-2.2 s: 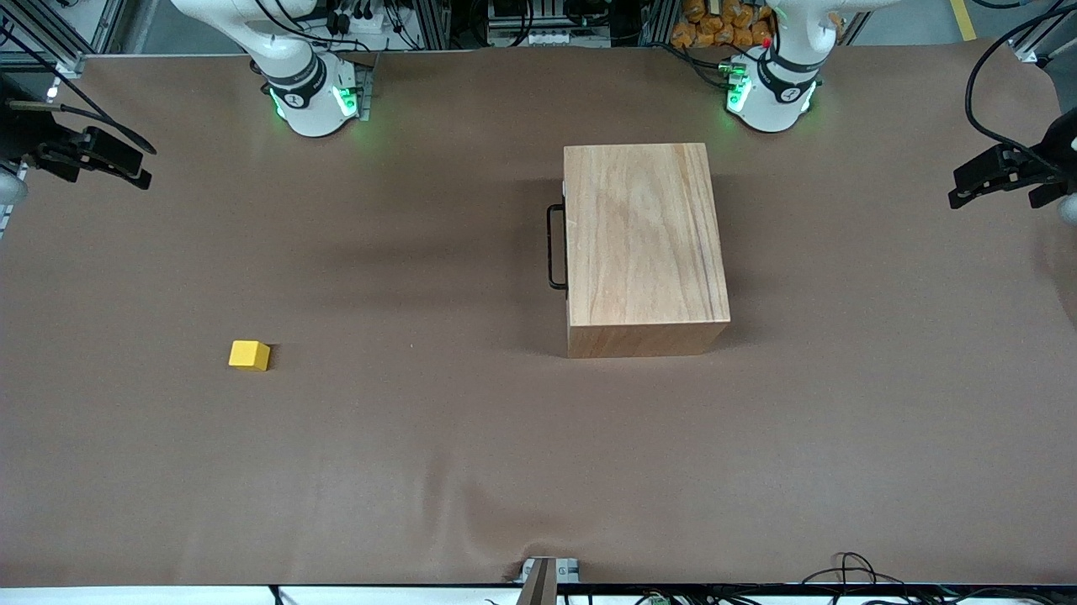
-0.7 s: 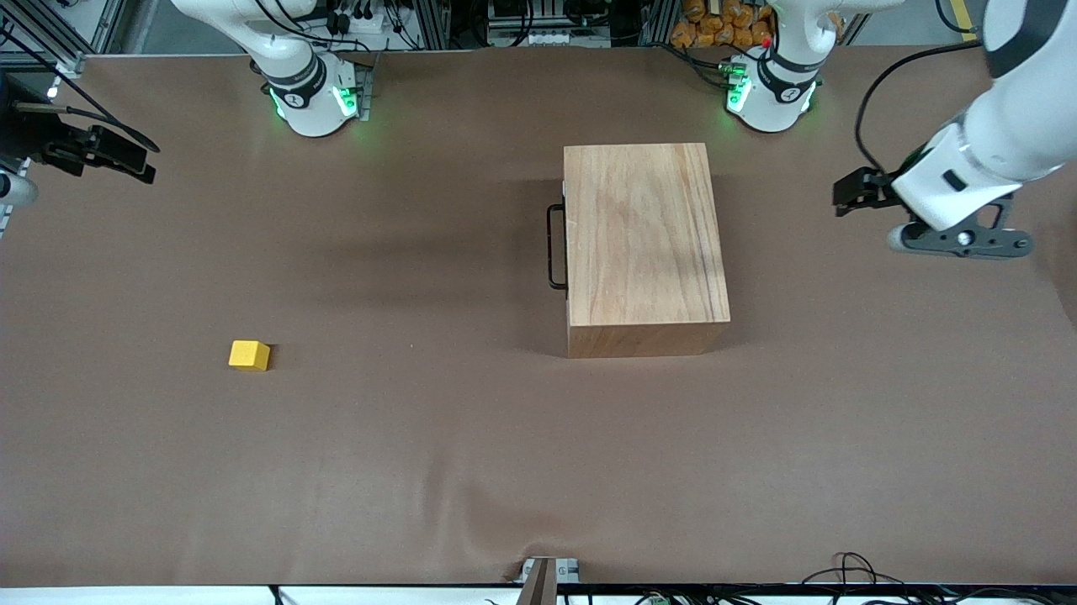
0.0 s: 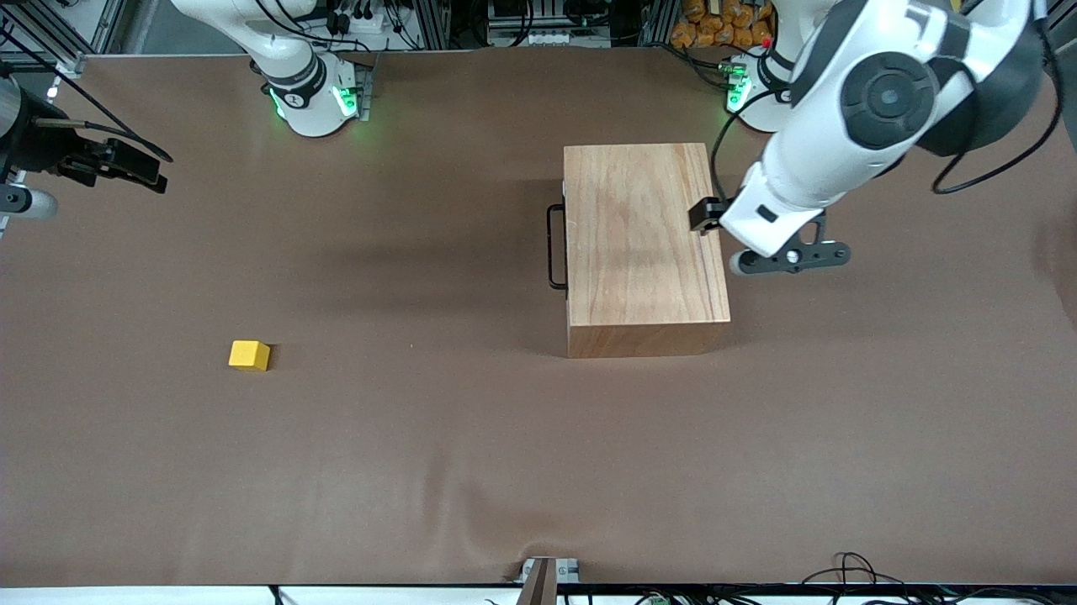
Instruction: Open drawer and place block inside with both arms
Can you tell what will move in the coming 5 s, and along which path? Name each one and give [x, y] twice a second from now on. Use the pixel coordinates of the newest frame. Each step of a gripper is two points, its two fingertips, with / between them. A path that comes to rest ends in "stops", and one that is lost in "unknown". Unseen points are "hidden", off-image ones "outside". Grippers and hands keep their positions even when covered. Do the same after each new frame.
wooden drawer with black handle: [634, 247] [634, 247] [634, 247] [634, 247] [634, 247] [634, 247] [634, 247] [634, 247] [630, 247] [620, 247] [609, 247]
robot's left gripper: [703, 230]/[765, 223] [628, 234]/[684, 222] [533, 222]/[584, 205] [506, 226]/[556, 209] [497, 224]/[546, 217] [504, 234]/[551, 228] [505, 235]/[551, 231] [509, 239]/[554, 235] [505, 242]/[549, 238] [483, 242]/[529, 240] [473, 240]/[518, 239]
robot's right gripper: [98, 180]/[163, 186] [102, 181]/[166, 186] [102, 181]/[166, 187] [102, 185]/[166, 190] [113, 208]/[176, 213] [114, 210]/[176, 216] [103, 211]/[166, 217] [81, 195]/[145, 203] [90, 223]/[152, 230] [71, 227]/[132, 236] [64, 226]/[126, 237]

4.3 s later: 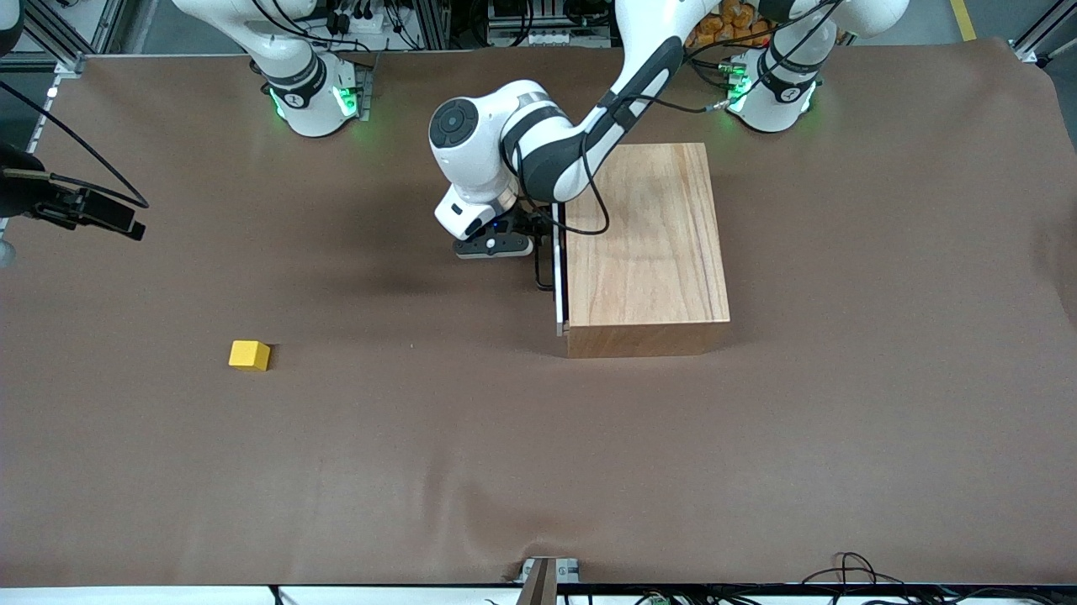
wooden drawer with black handle: [624, 247] [613, 247] [602, 247] [583, 247] [574, 247] [554, 247] stops
robot's left gripper: [493, 243]/[538, 240] [475, 241]/[521, 240] [468, 239]/[513, 238] [452, 236]/[498, 238] [439, 235]/[485, 238] [418, 226]/[464, 233] [398, 210]/[445, 220] [401, 213]/[451, 221] [463, 237]/[521, 240] [564, 276]/[627, 277] [656, 298]/[720, 295]
robot's right gripper: [79, 224]/[140, 233] [65, 226]/[127, 236] [65, 227]/[127, 237] [73, 235]/[132, 246] [71, 241]/[129, 253] [91, 263]/[147, 275] [130, 294]/[183, 304] [187, 346]/[234, 353] [214, 352]/[258, 358] [216, 354]/[261, 355] [221, 360]/[265, 359]

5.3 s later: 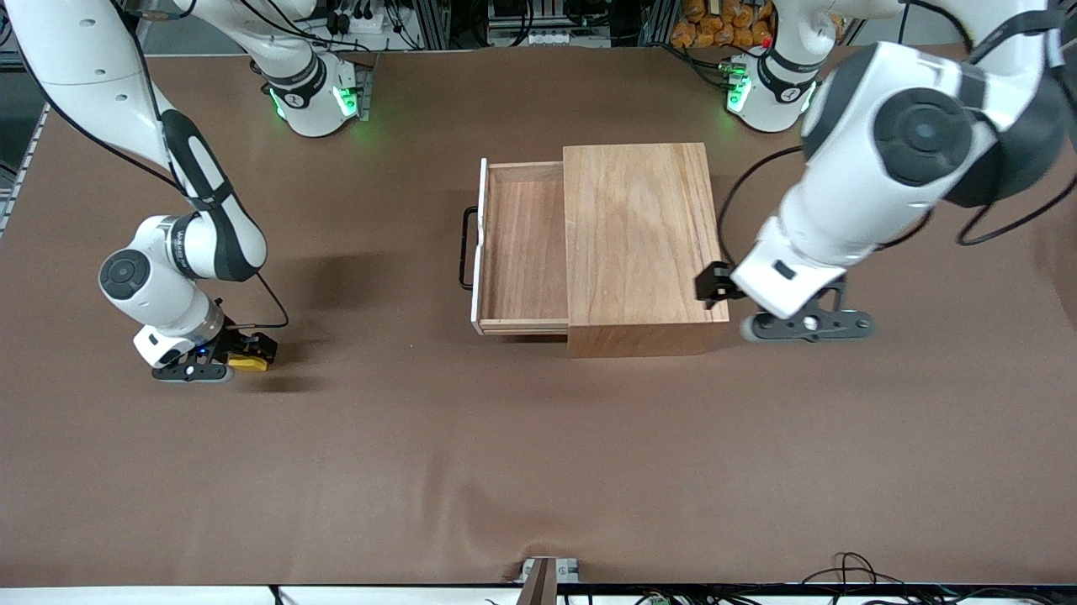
yellow block: [249, 355] [226, 337] [202, 319] [274, 280] [365, 242] hidden [528, 249] stops
robot's left gripper: [709, 304]/[774, 302] [810, 276]/[879, 279] [905, 209]/[981, 212] [937, 194]/[1013, 195] [953, 203]/[1025, 197] [959, 202]/[1033, 195] [954, 202]/[1026, 196] stops
robot's right gripper: [225, 359]/[269, 359] [238, 359]/[264, 359] [202, 346]/[231, 345] [226, 264]/[260, 264] [389, 239]/[420, 239] [496, 244]/[525, 241] [517, 252]/[545, 249] [487, 259]/[537, 258] [349, 270]/[405, 264] [189, 270]/[247, 262] [104, 210]/[168, 206]

